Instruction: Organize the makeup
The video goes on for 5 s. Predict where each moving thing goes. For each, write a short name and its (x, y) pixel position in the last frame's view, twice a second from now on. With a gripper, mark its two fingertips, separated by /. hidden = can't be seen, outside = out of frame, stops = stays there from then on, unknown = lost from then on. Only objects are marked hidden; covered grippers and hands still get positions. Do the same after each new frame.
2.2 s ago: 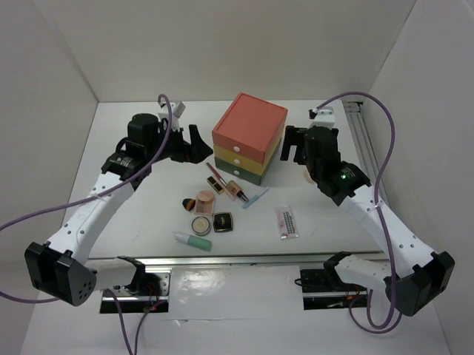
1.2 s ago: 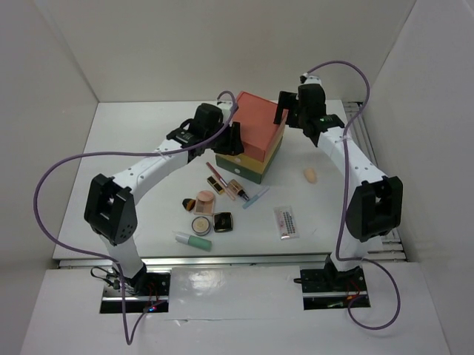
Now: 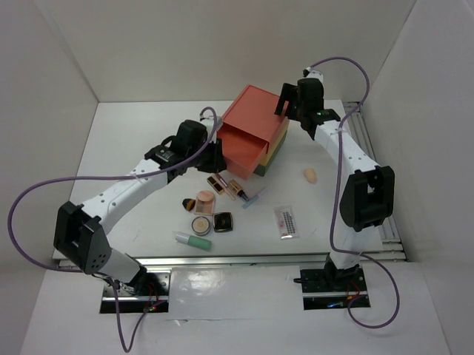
black square compact: (223, 222) (223, 222) (223, 222) (223, 222) hidden hidden hidden hidden hidden (234, 157) (234, 157)
robot's left gripper: (220, 165)/(225, 166) (203, 163)/(225, 167) (169, 188)/(194, 187) (158, 201)/(183, 197) (153, 205)/(178, 201) (152, 205)/(178, 201) (152, 205)/(178, 201) (154, 221)/(180, 214) (166, 246)/(188, 233) (178, 245)/(194, 228) (181, 250)/(191, 236)
robot's right gripper: (279, 107)/(300, 112) (282, 98)/(307, 100) (253, 191)/(276, 180) (225, 254)/(247, 240) (214, 237)/(238, 229) (212, 224)/(234, 218) (213, 230)/(231, 222) (216, 145)/(238, 141) (223, 149)/(243, 146) (221, 142)/(247, 140) (228, 133)/(256, 131)

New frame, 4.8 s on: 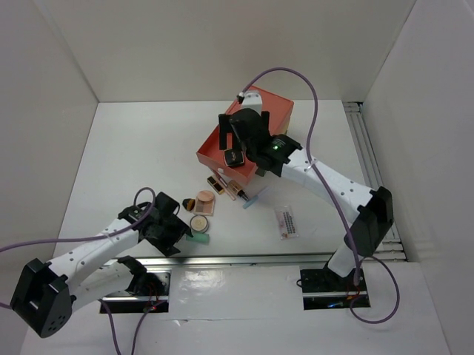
mint green bottle with clear cap: (190, 237) (195, 234) (195, 239) (195, 225) (216, 157) (240, 151) (243, 144) (244, 141) (236, 148) stops
robot's left gripper: (179, 251)/(191, 236) (187, 245)/(197, 230) (190, 243)/(196, 235) (191, 231)/(198, 224) (208, 152)/(216, 146) (235, 150)/(243, 145) (236, 147)/(250, 137) (231, 133)/(249, 124) (141, 189)/(164, 172) (126, 204)/(148, 184) (125, 205)/(147, 186)
robot's right gripper: (224, 135)/(251, 133) (231, 135)/(258, 133) (239, 137)/(267, 136) (251, 138)/(279, 137) (287, 131)/(316, 137) (296, 134)/(324, 141) (297, 137)/(325, 144) (279, 140)/(307, 135) (202, 221)/(217, 196) (198, 240)/(212, 219) (193, 225)/(204, 213)

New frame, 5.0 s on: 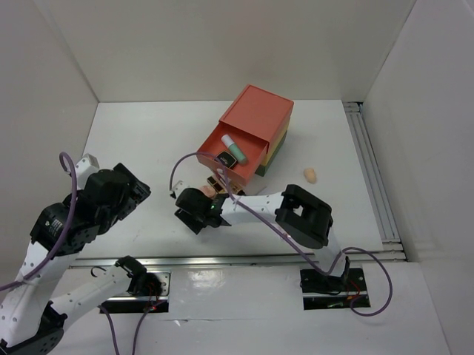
black square compact: (226, 160) (226, 160) (226, 160) (226, 160) (226, 159) (229, 155) (231, 152) stops
robot's left gripper: (125, 205)/(147, 186) (127, 207)/(150, 188) (153, 208)/(178, 195) (176, 212)/(201, 204) (191, 210)/(215, 206) (200, 203)/(222, 208) (195, 200)/(217, 205) (197, 198)/(219, 203) (196, 198)/(218, 202) (195, 207)/(214, 211) (198, 177)/(218, 182)
robot's right gripper: (193, 225)/(204, 213) (186, 214)/(199, 200) (220, 146)/(238, 139) (233, 148)/(256, 142) (232, 145)/(258, 138) (243, 138)/(271, 133) (245, 138)/(273, 133) (247, 139)/(274, 134) (248, 138)/(276, 134) (251, 137)/(279, 133) (260, 132)/(289, 130)

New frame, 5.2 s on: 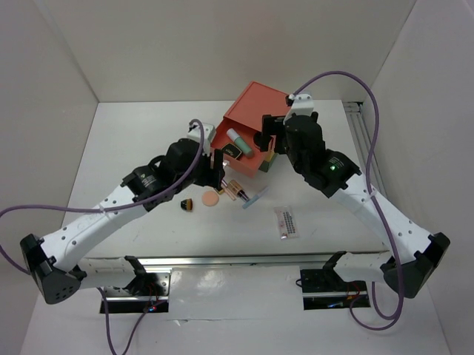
beige foundation bottle with black cap: (238, 190) (238, 190) (238, 190) (238, 190) (238, 190) hidden hidden hidden hidden (219, 203) hidden
robot's left gripper: (203, 167)/(224, 172) (234, 134)/(255, 141) (232, 135)/(255, 144) (198, 132)/(225, 136) (156, 180)/(183, 177) (155, 185)/(181, 181) (153, 189)/(179, 184) (153, 189)/(179, 185) (152, 190)/(178, 185) (152, 191)/(178, 186) (168, 189)/(193, 184)
robot's right gripper: (264, 132)/(293, 130) (275, 132)/(304, 132) (273, 141)/(301, 137) (231, 194)/(250, 171) (233, 218)/(247, 201) (235, 199)/(247, 188) (231, 196)/(244, 187) (231, 193)/(243, 186) (230, 192)/(239, 186) (215, 199)/(224, 192) (223, 131)/(234, 126)

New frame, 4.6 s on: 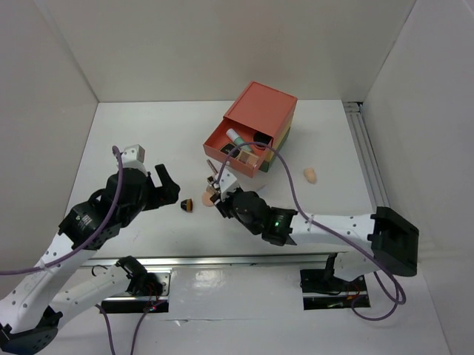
red drawer: (239, 146) (239, 146) (239, 146) (239, 146) (239, 146) (249, 135) (256, 126) stops
yellow drawer: (257, 136) (257, 136) (257, 136) (257, 136) (257, 136) (257, 136) (257, 138) (257, 139) (257, 140) (257, 140) (250, 147)
peach eyeshadow palette: (247, 158) hidden hidden hidden (248, 160) (256, 148) hidden hidden hidden hidden hidden
beige foundation bottle with black cap: (220, 199) hidden hidden hidden (238, 141) hidden hidden hidden hidden hidden hidden
robot's left gripper: (152, 191)/(178, 186) (175, 188)/(200, 184) (197, 182)/(219, 180) (209, 178)/(225, 177) (221, 169)/(233, 168) (230, 160)/(242, 160) (243, 136)/(256, 136) (228, 163)/(244, 165) (242, 151)/(254, 154) (243, 152)/(249, 153) (236, 158)/(242, 159)
robot's right gripper: (215, 196)/(223, 188) (224, 129)/(234, 123) (233, 138)/(243, 132) (222, 126)/(244, 113) (275, 75)/(291, 70) (273, 87)/(281, 84) (273, 90)/(280, 86) (274, 90)/(281, 87) (276, 91)/(283, 88) stops

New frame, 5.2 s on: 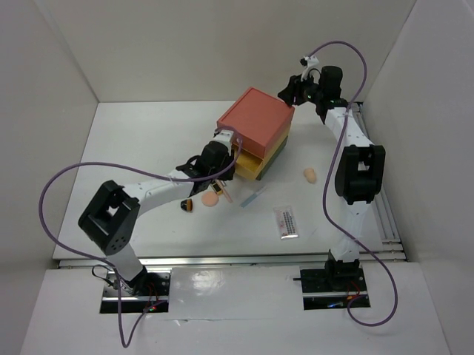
yellow drawer: (243, 153) (232, 163) stops
clear false eyelash case: (287, 223) (287, 223) (287, 223) (287, 223) (287, 223) (282, 219) (267, 205) (220, 163) hidden (231, 169) (232, 169)
robot's left gripper: (228, 168)/(234, 170) (215, 184)/(222, 185) (211, 185)/(227, 188) (174, 208)/(198, 205) (163, 220)/(188, 212) (165, 221)/(189, 213) (165, 219)/(189, 211) (166, 220)/(189, 211) (169, 223)/(192, 214) (172, 220)/(195, 211) (174, 212)/(195, 204)
robot's right gripper: (277, 96)/(285, 92) (278, 97)/(287, 93) (289, 93)/(309, 89) (307, 138)/(331, 144) (271, 217)/(294, 215) (274, 229)/(298, 226) (268, 218)/(285, 214) (218, 173)/(232, 161) (222, 168)/(235, 156) (221, 170)/(239, 153) (215, 159)/(237, 141)

